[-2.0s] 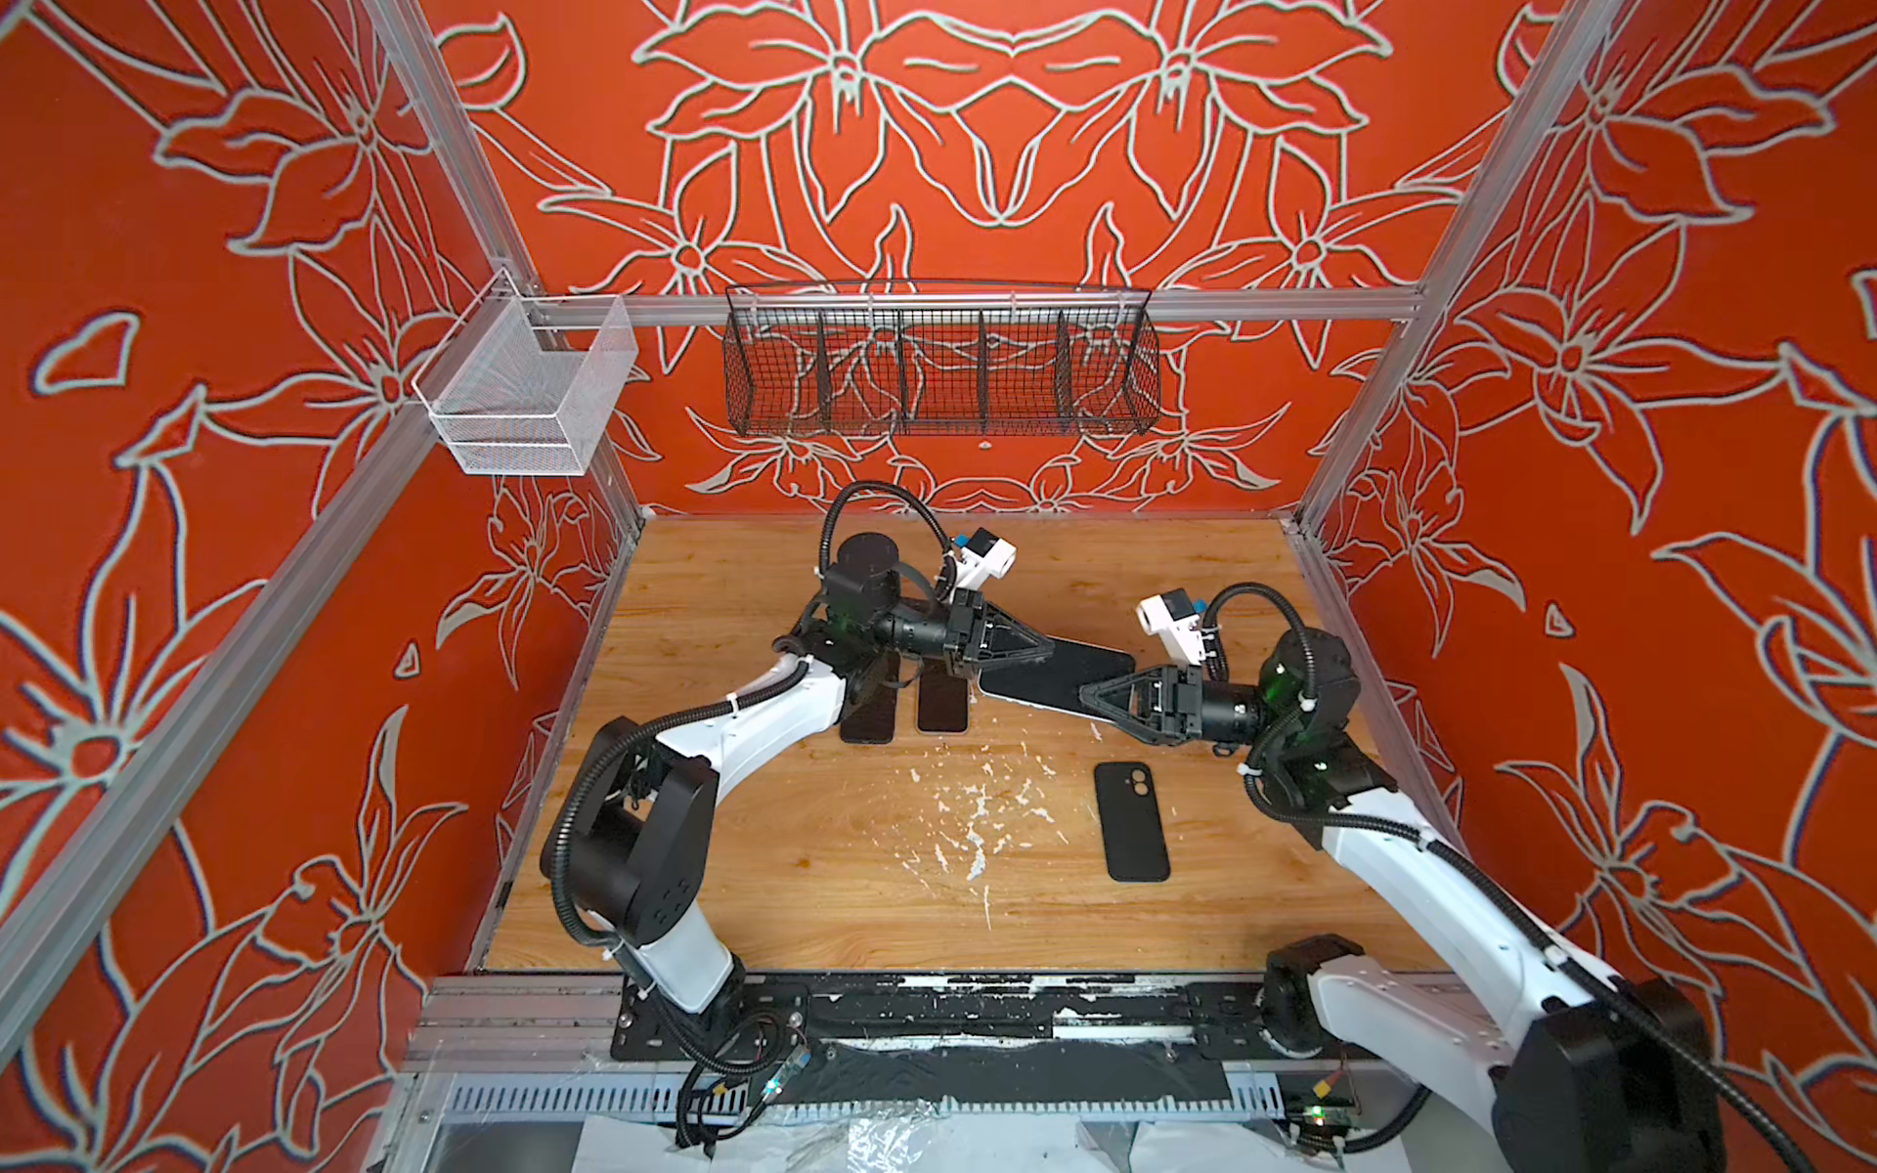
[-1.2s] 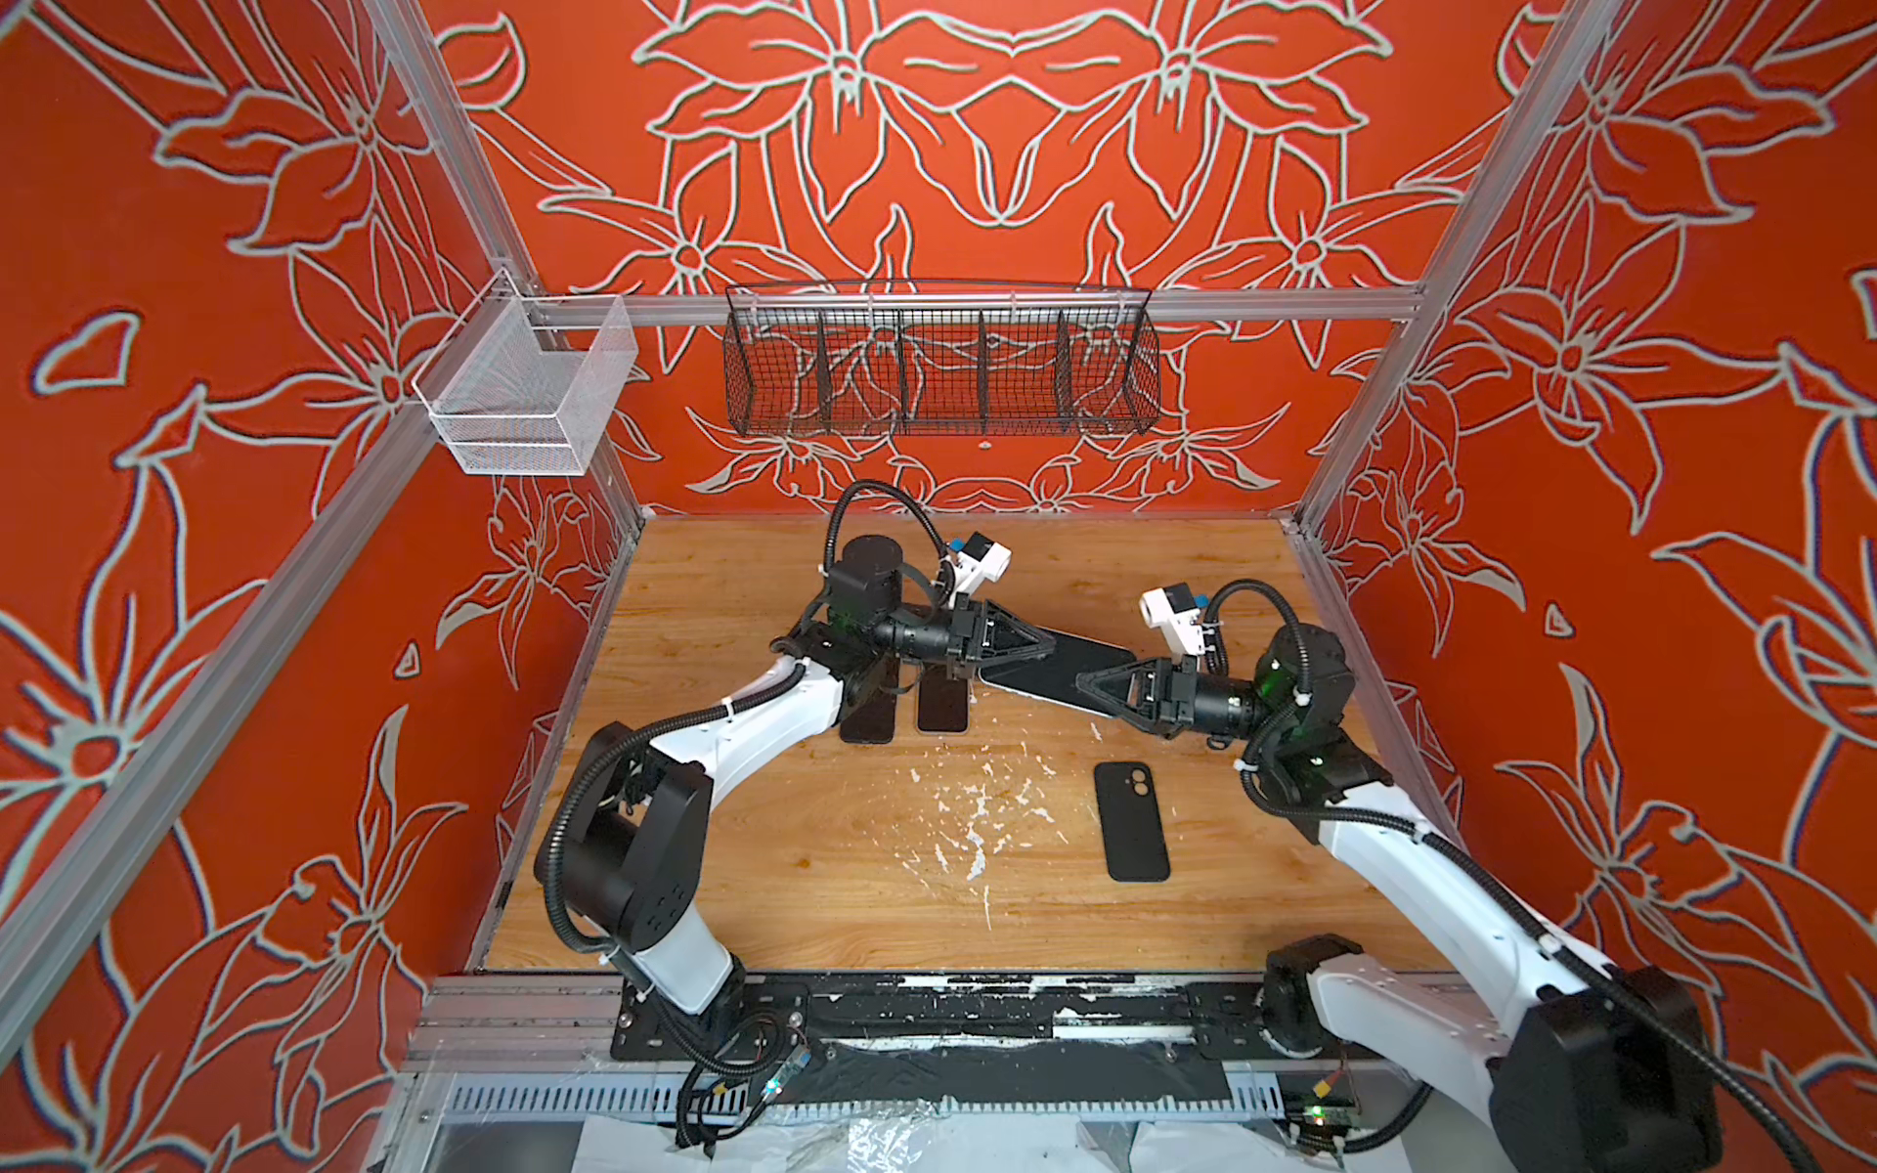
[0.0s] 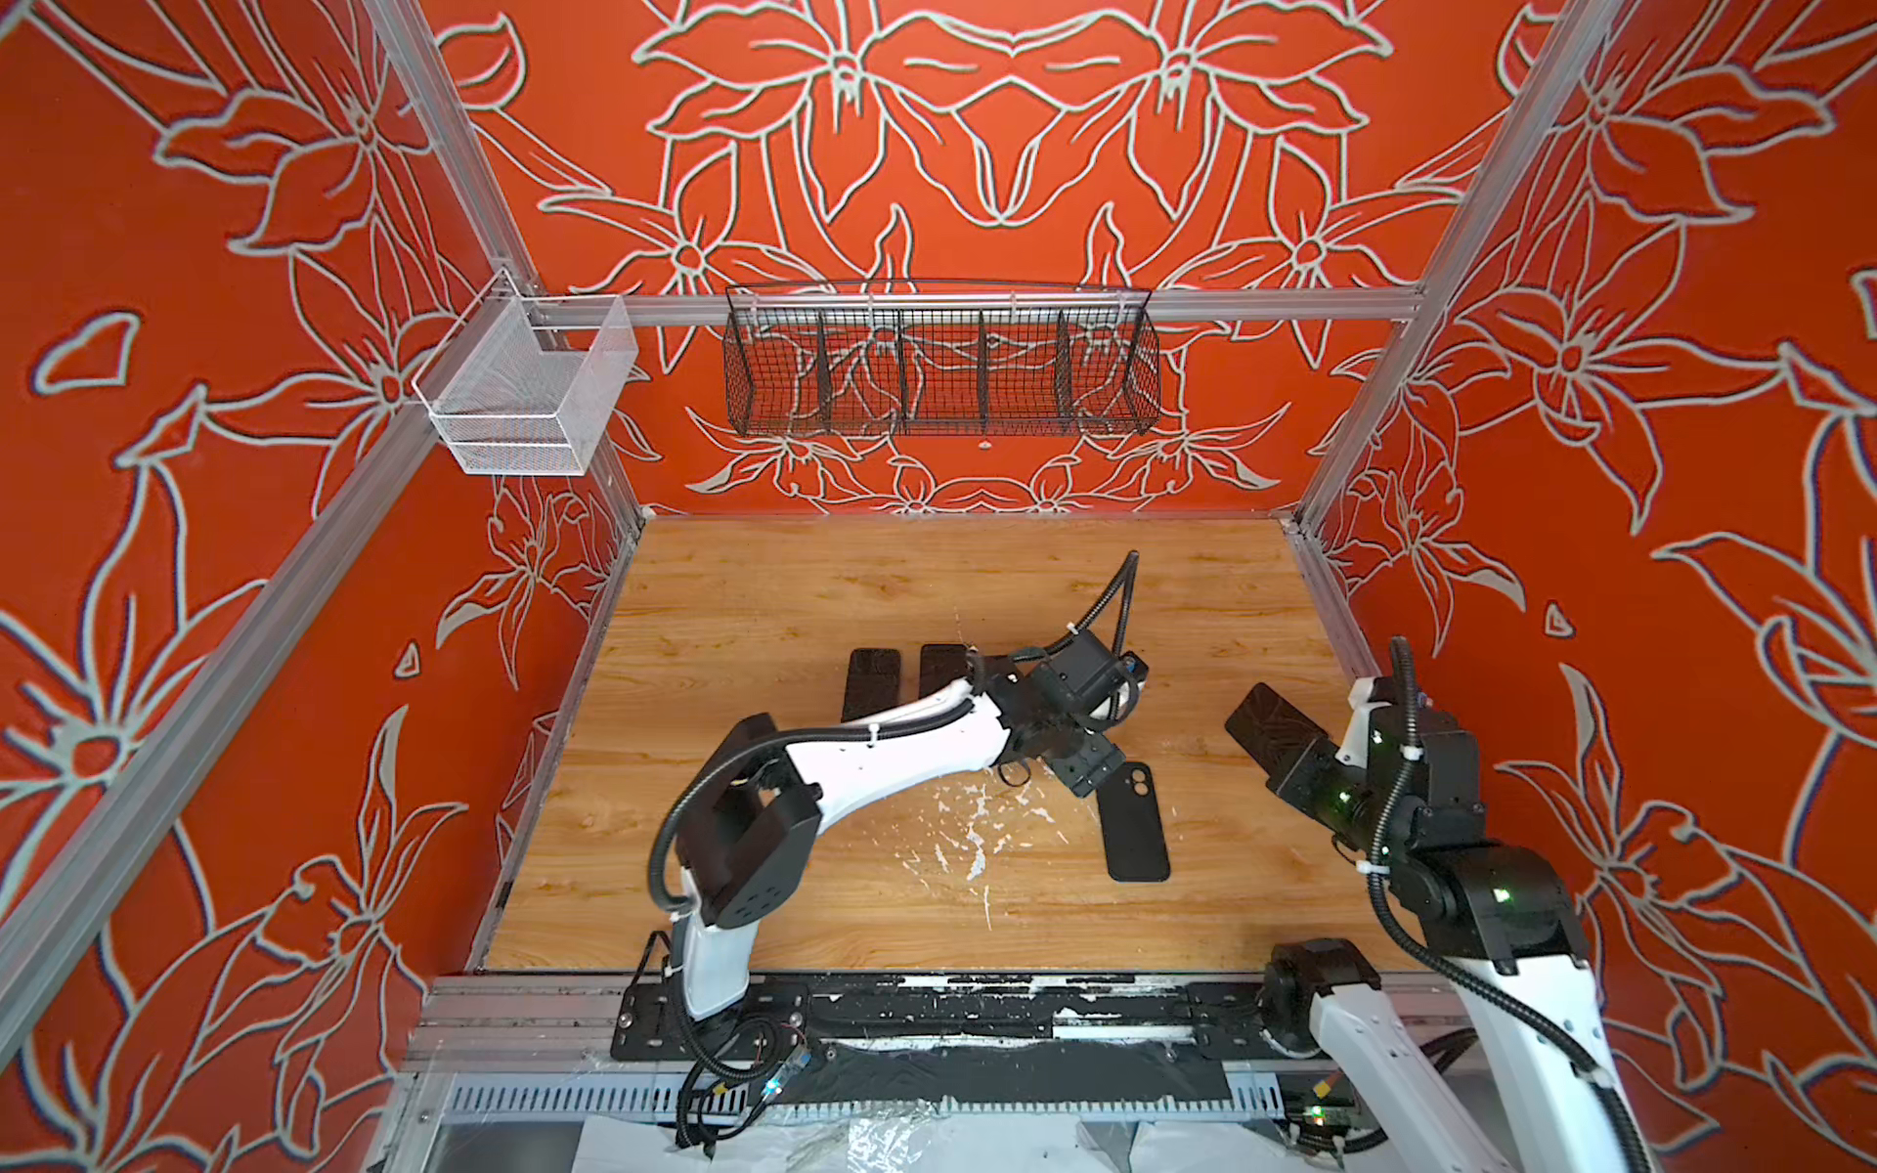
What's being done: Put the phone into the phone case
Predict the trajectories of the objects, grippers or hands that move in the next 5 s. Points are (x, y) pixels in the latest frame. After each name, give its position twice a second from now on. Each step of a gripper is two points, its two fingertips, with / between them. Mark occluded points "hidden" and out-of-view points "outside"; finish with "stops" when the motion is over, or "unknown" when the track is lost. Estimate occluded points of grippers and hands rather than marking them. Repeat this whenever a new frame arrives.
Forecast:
black smartphone: (1287, 745) (1290, 754) (1292, 757) (1294, 757) (1285, 749) (1233, 715) (1200, 703) (1158, 719) (1051, 750) (998, 770) (981, 782)
black phone case: (1132, 821) (1132, 821) (1134, 819) (1120, 810) (1051, 792) (960, 816) stops
left gripper: (1126, 771)/(1097, 795) (1142, 774)/(1120, 790) (1147, 772)/(1126, 789) (1128, 768)/(1105, 785) (1036, 767)/(1017, 782) (932, 799)/(921, 817) (931, 802)/(923, 823) (932, 789)/(926, 810) (899, 745)/(891, 768) (891, 737)/(871, 768) (899, 753)/(860, 796)
right gripper: (1290, 751)/(1282, 768) (1293, 758)/(1284, 775) (1295, 760)/(1286, 777) (1297, 760)/(1288, 778) (1287, 755)/(1280, 773) (1230, 724)/(1233, 741) (1195, 712)/(1201, 729) (1156, 727)/(1162, 742) (1053, 757)/(1061, 769) (1002, 772)/(1012, 784) (986, 779)/(997, 791)

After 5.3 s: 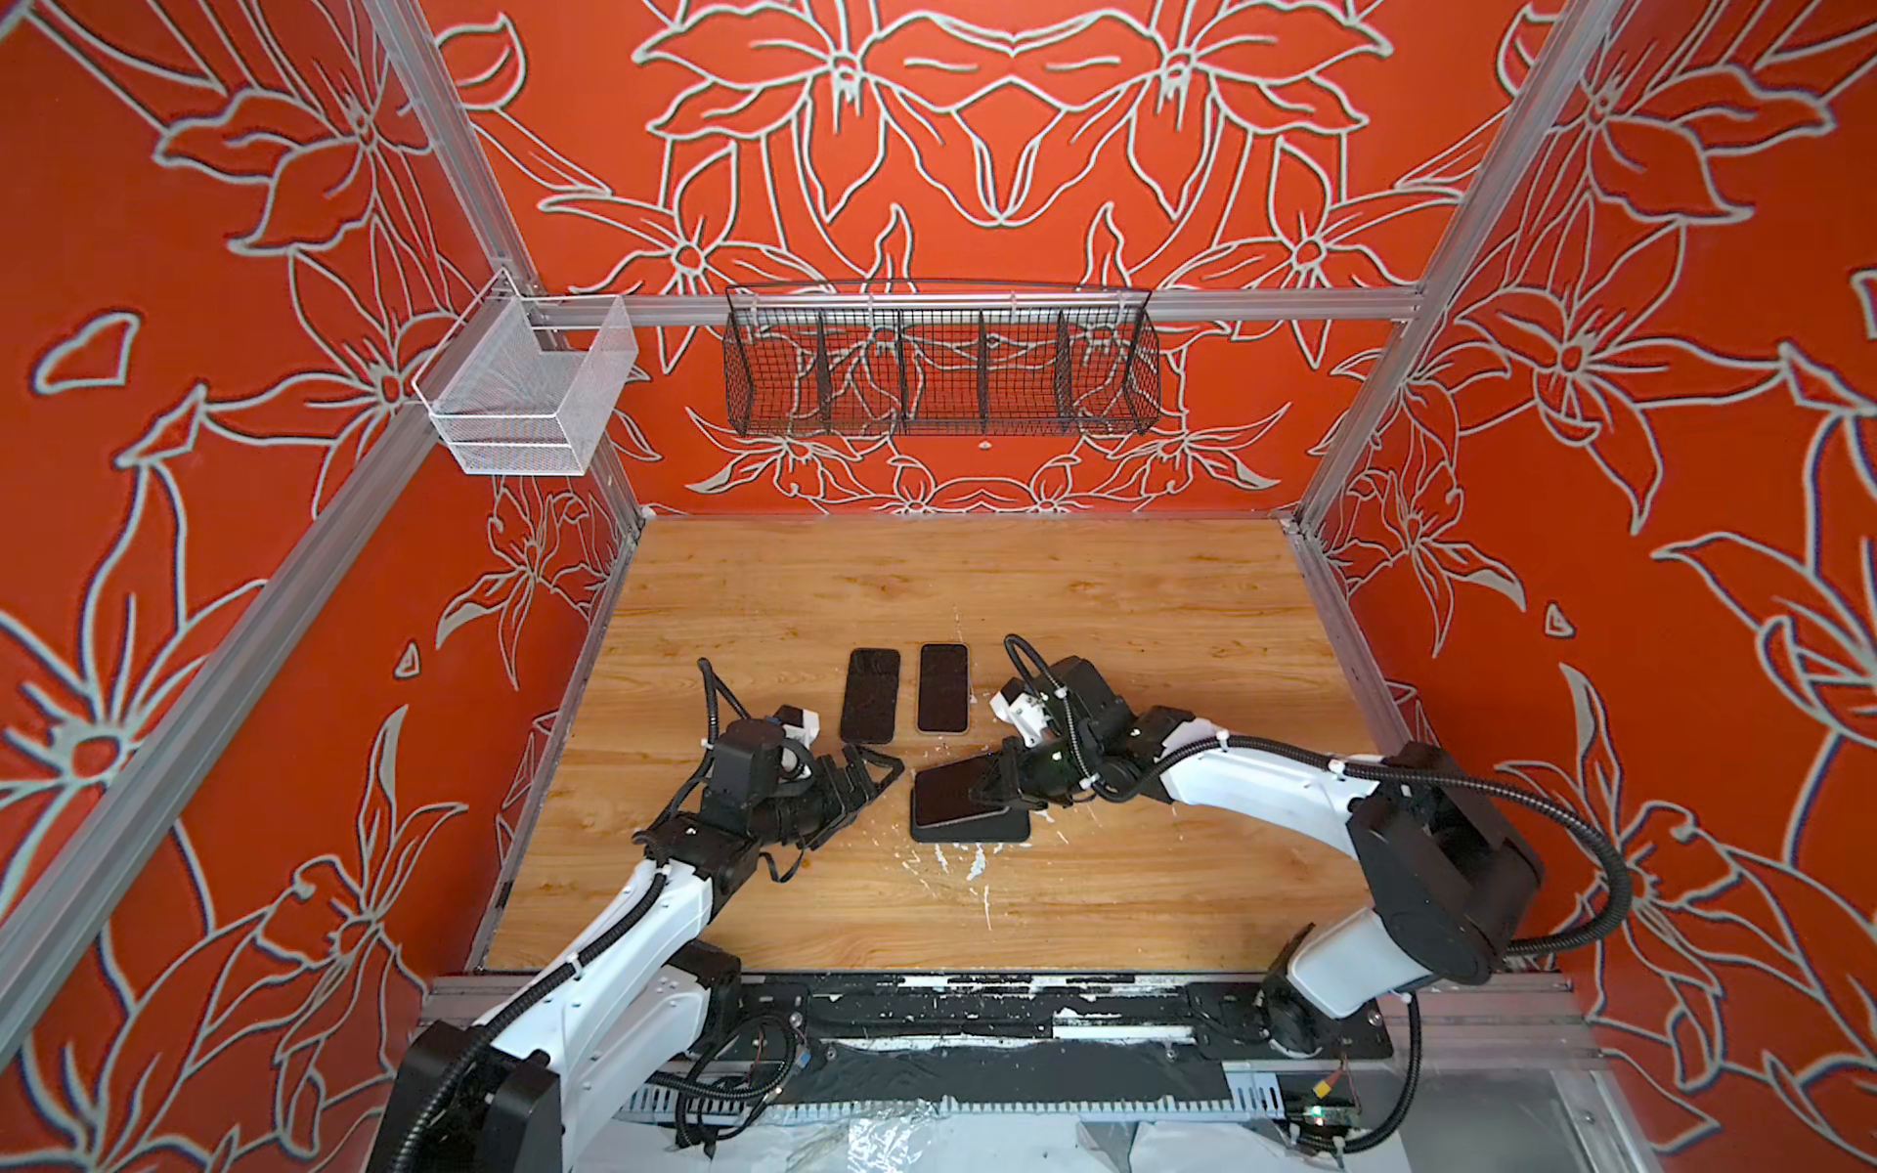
left gripper: (903, 762)/(853, 812) (905, 762)/(855, 812) (908, 761)/(858, 812) (911, 761)/(861, 812) (915, 765)/(867, 815) (920, 776)/(875, 820) (921, 784)/(879, 821) (926, 789)/(894, 821) (935, 788)/(910, 816) stops

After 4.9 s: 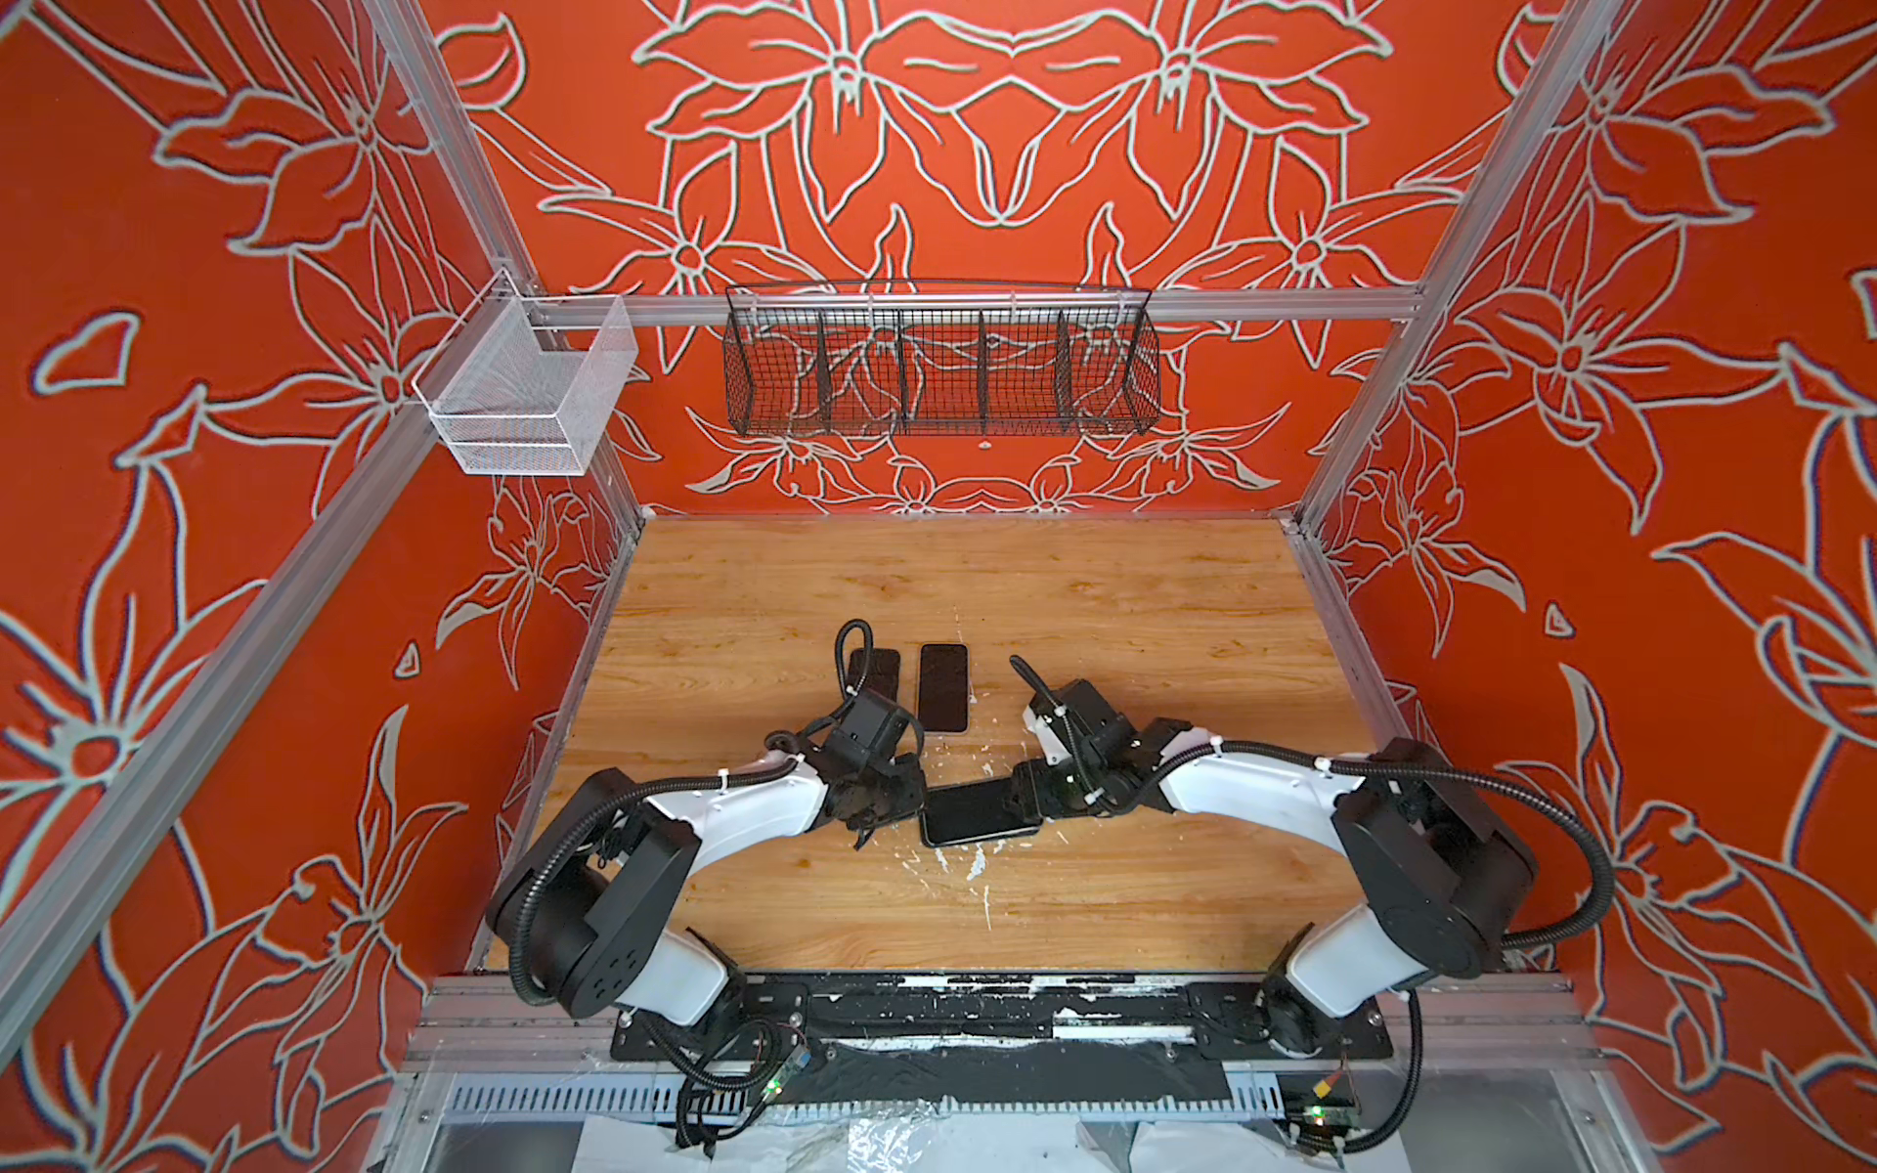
black smartphone: (980, 809) (977, 812) (976, 812) (975, 812) (974, 812) (972, 811) (965, 807) (960, 808) (952, 804) (947, 801) (951, 782)
black phone case: (980, 812) (977, 812) (976, 812) (975, 812) (974, 812) (972, 812) (965, 810) (960, 809) (952, 805) (947, 804) (951, 785)

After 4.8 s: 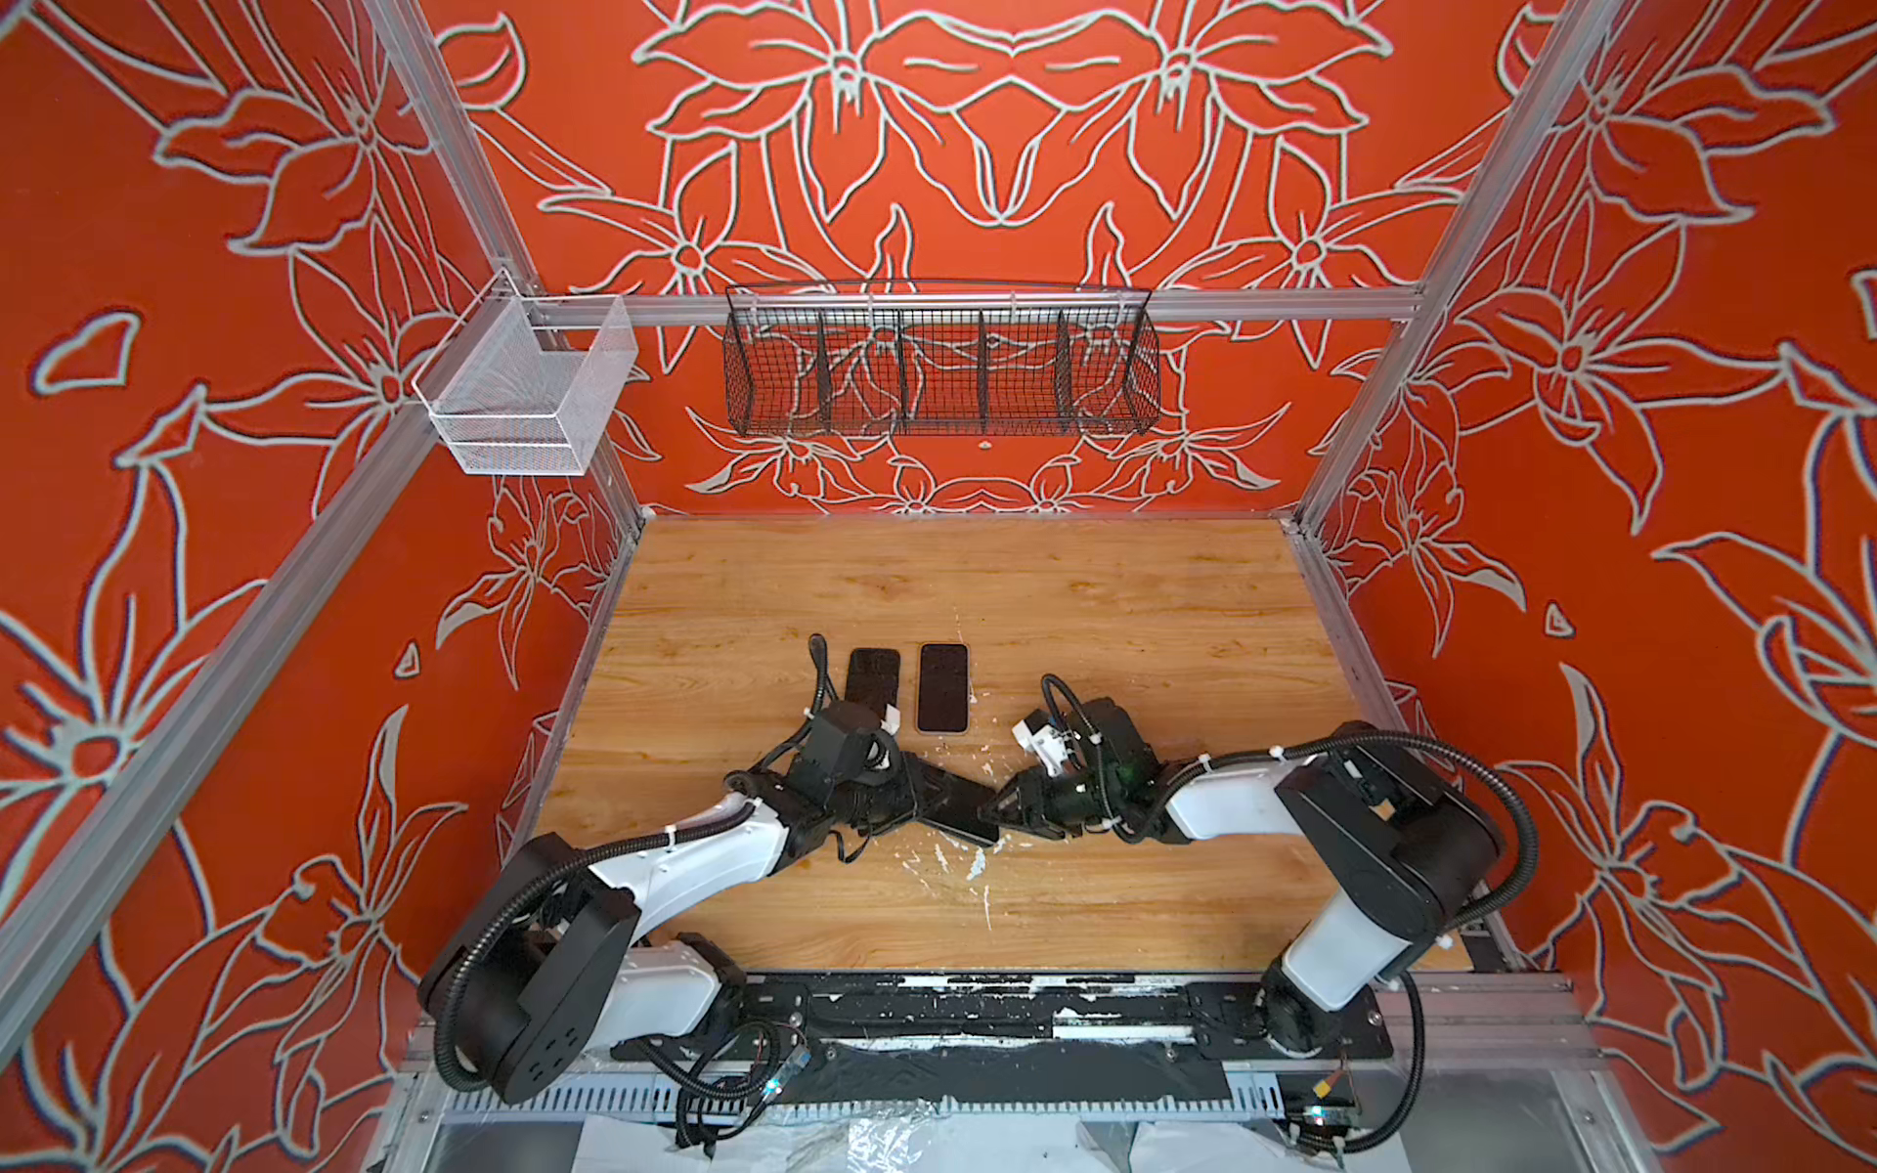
black smartphone: (947, 801) (956, 754) (968, 695) (971, 674) (968, 672) (968, 669) (977, 677) (991, 683) (1003, 686) stops
black phone case: (947, 804) (956, 757) (968, 698) (971, 677) (968, 674) (968, 672) (977, 680) (991, 683) (1003, 686) stops
left gripper: (944, 789)/(930, 806) (962, 751)/(947, 765) (964, 695)/(952, 712) (965, 677)/(953, 695) (959, 674)/(950, 692) (959, 672)/(950, 689) (968, 677)/(959, 692) (985, 680)/(977, 692) (1000, 677)/(991, 689) stops
right gripper: (985, 801)/(1006, 824) (1003, 733)/(1018, 754) (1045, 699)/(1059, 734) (1035, 672)/(1041, 710) (1024, 669)/(1029, 698) (1018, 663)/(1027, 689) (1032, 657)/(1038, 692) (1044, 648)/(1053, 686) (1047, 663)/(1059, 689) stops

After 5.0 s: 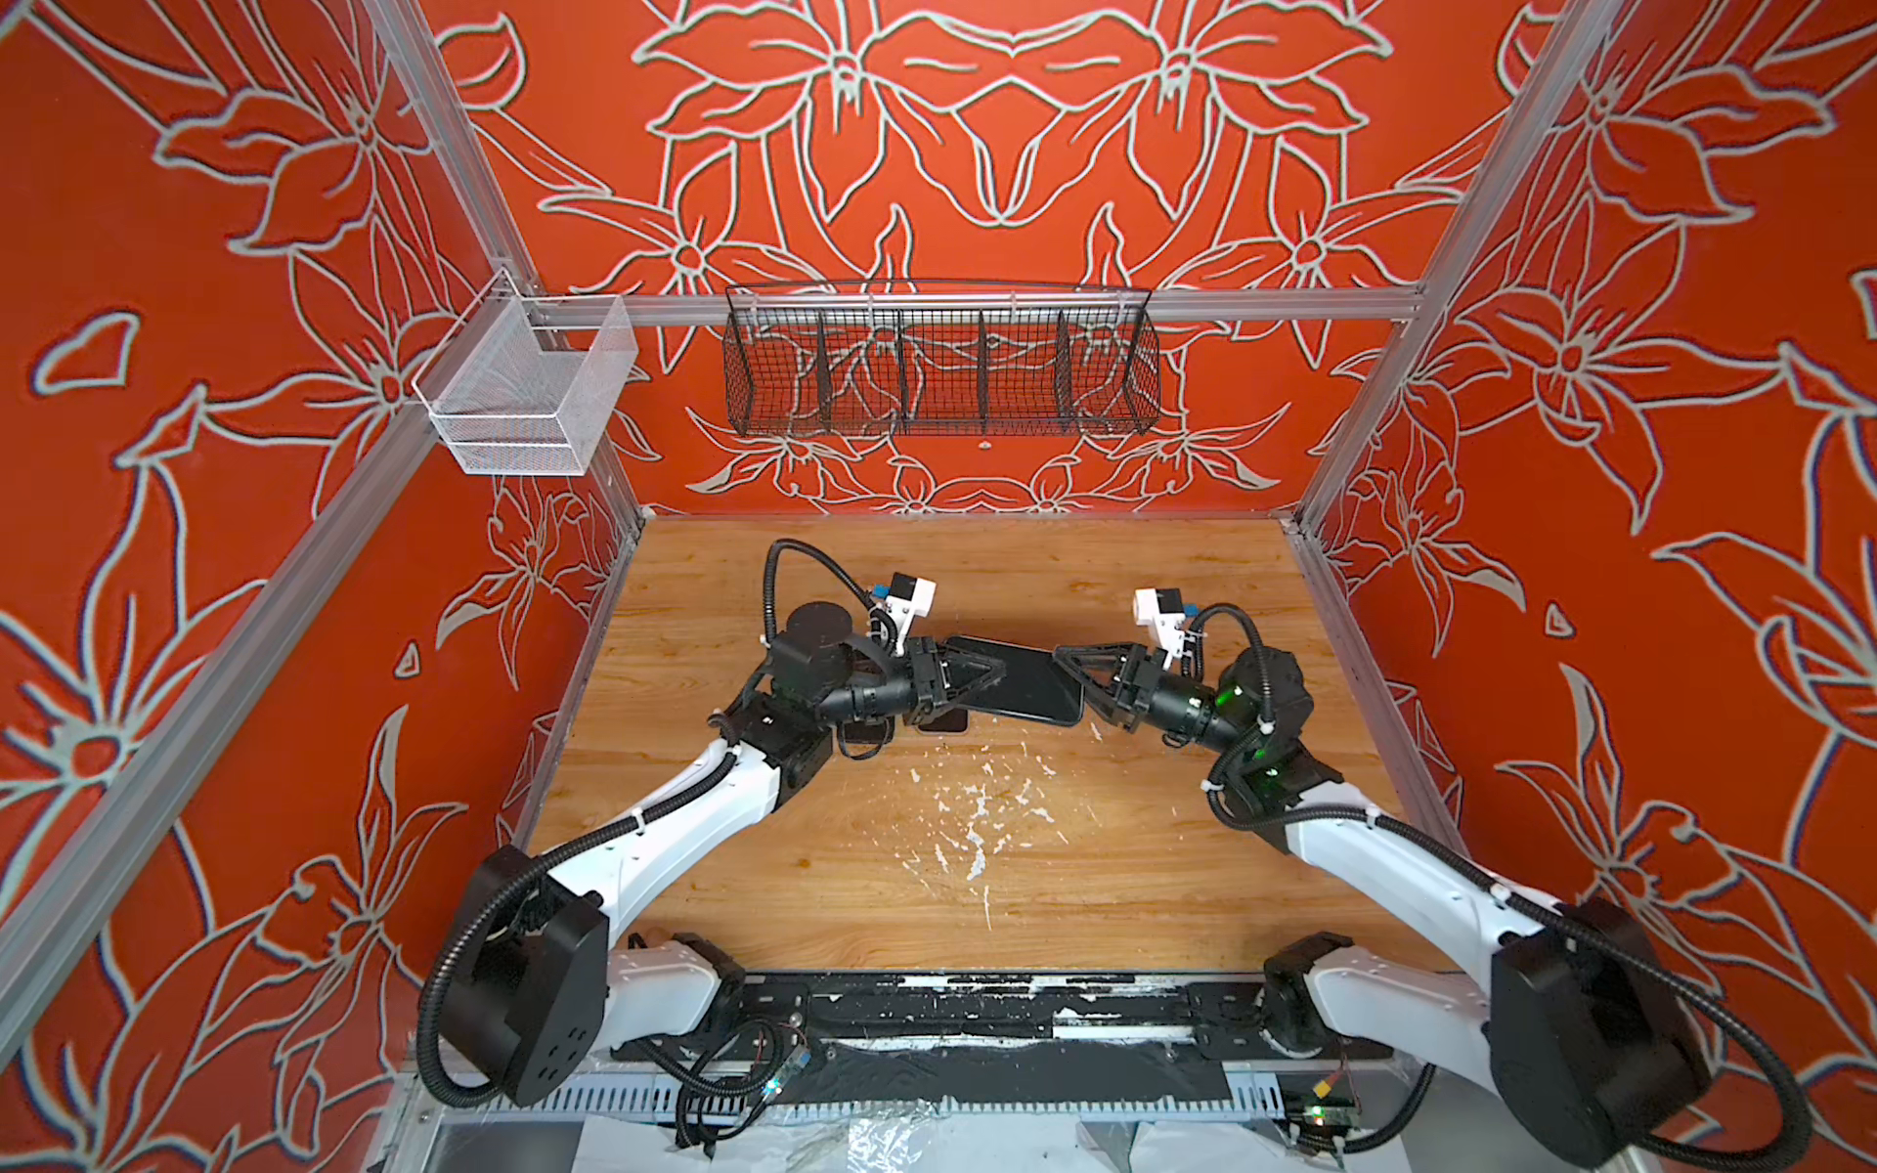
black smartphone: (1012, 680) (1021, 672) (1024, 672) (1025, 675) (1021, 683) (1024, 683) (1027, 683) (1031, 683) (1035, 683) (1035, 708) (1035, 718)
black phone case: (1012, 680) (1021, 672) (1024, 672) (1025, 675) (1021, 683) (1024, 683) (1027, 683) (1031, 683) (1035, 683) (1035, 708) (1035, 718)
left gripper: (1003, 672)/(994, 683) (1012, 663)/(1003, 674) (1015, 660)/(1006, 672) (1014, 663)/(1005, 675) (1013, 672)/(1004, 683) (1016, 671)/(1007, 682) (1019, 669)/(1010, 680) (1022, 669)/(1014, 681) (1027, 672)/(1018, 683) (1032, 690)/(1021, 702) (1032, 701)/(1021, 713)
right gripper: (1053, 651)/(1070, 680) (1059, 642)/(1076, 672) (1065, 636)/(1082, 666) (1071, 633)/(1085, 662) (1088, 625)/(1089, 649) (1097, 631)/(1097, 651) (1080, 651)/(1090, 670) (1077, 660)/(1089, 677) (1079, 669)/(1091, 683) (1073, 692)/(1085, 707) (1054, 701)/(1065, 716)

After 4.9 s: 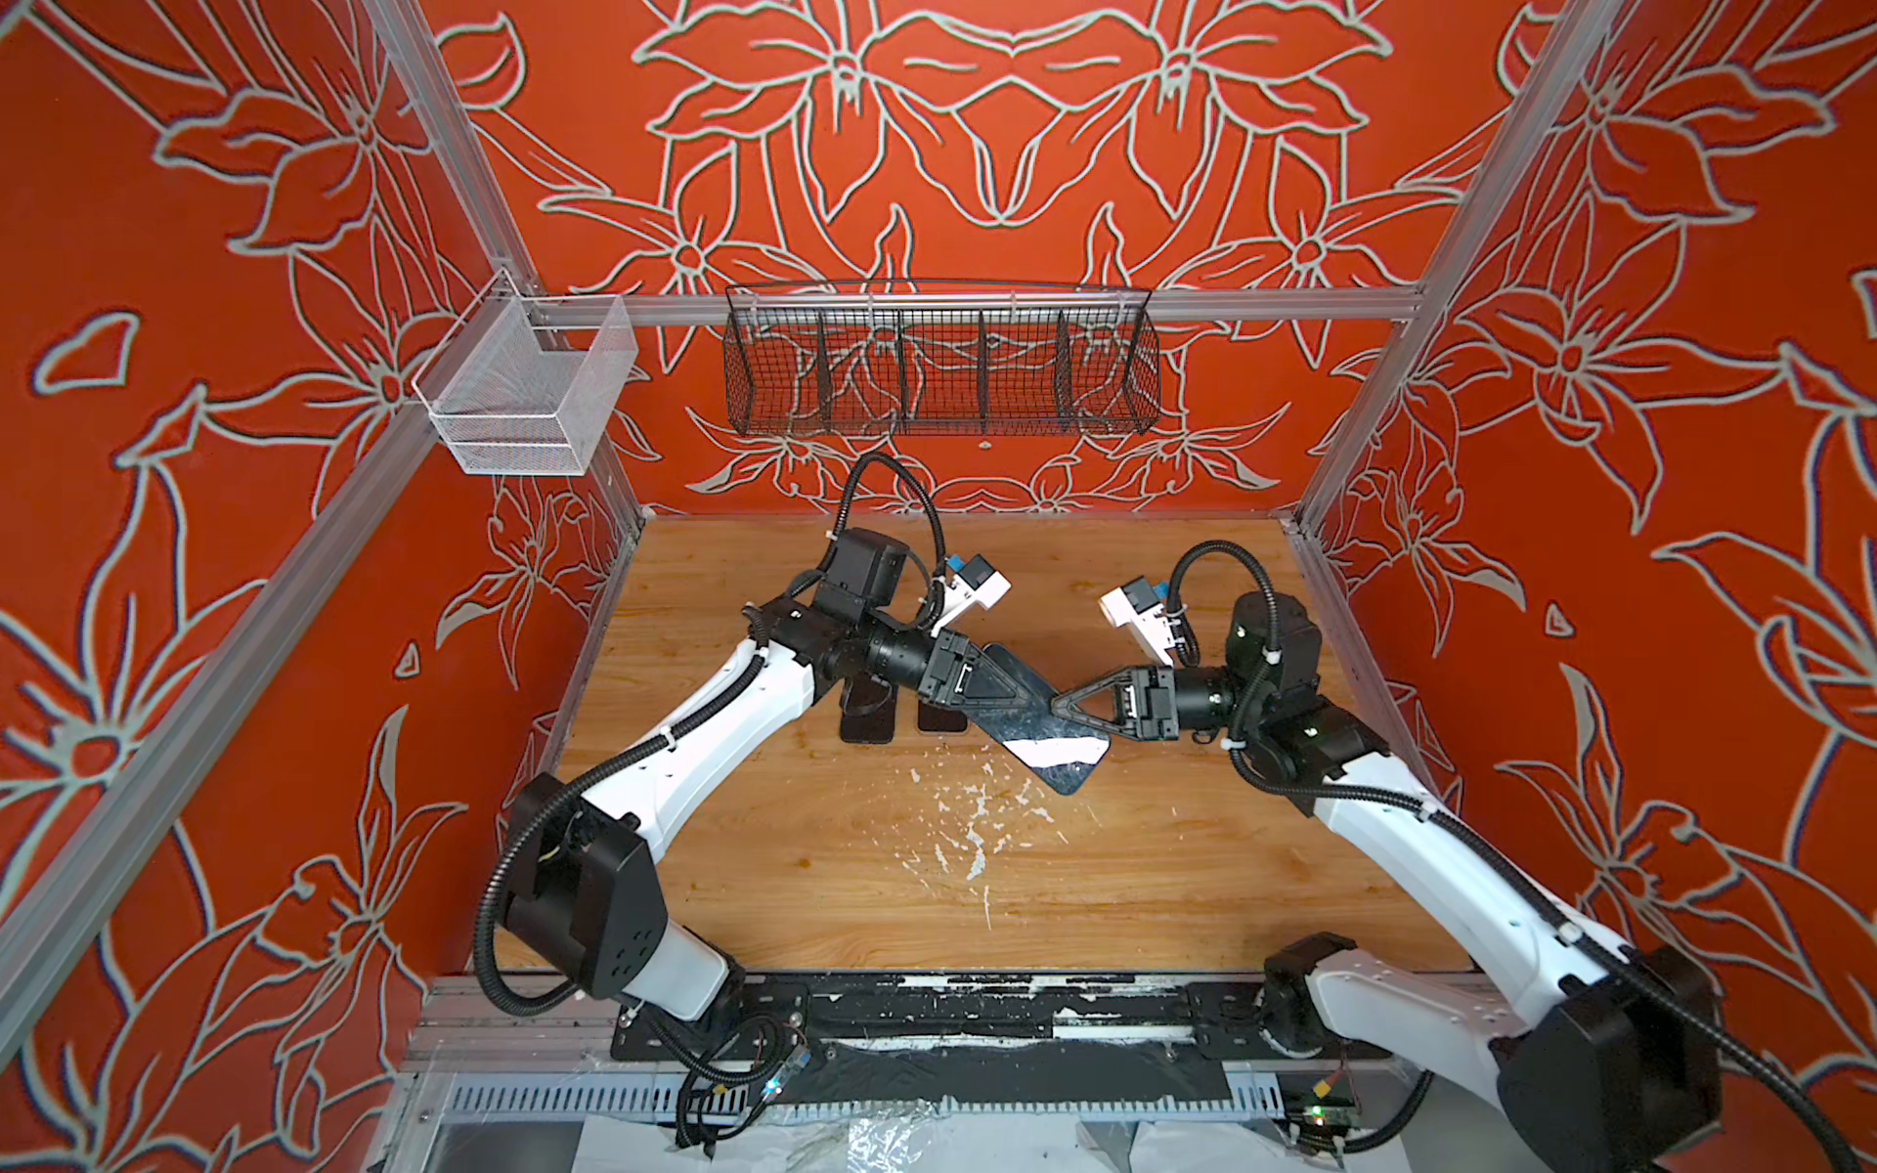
black smartphone: (1035, 718) (1035, 718) (1041, 689) (1070, 661) (1059, 671) (1023, 691) stops
black phone case: (1035, 718) (1035, 718) (1041, 689) (1070, 661) (1059, 671) (1023, 691) stops
left gripper: (1032, 701)/(1021, 713) (1032, 701)/(1021, 713) (1018, 666)/(1009, 677) (964, 644)/(948, 673) (889, 665)/(871, 727) (889, 675)/(871, 736) (889, 677)/(871, 737) (889, 679)/(871, 739) (887, 680)/(870, 740) (872, 673)/(859, 735) (798, 628)/(815, 689)
right gripper: (1056, 701)/(1067, 716) (1048, 701)/(1059, 716) (1047, 683)/(1059, 698) (1078, 661)/(1090, 679) (1066, 670)/(1077, 690) (1038, 686)/(1047, 704) (1035, 686)/(1046, 704) (1033, 686)/(1045, 704) (1033, 684)/(1045, 705) (1042, 682)/(1053, 705) (1085, 633)/(1091, 672)

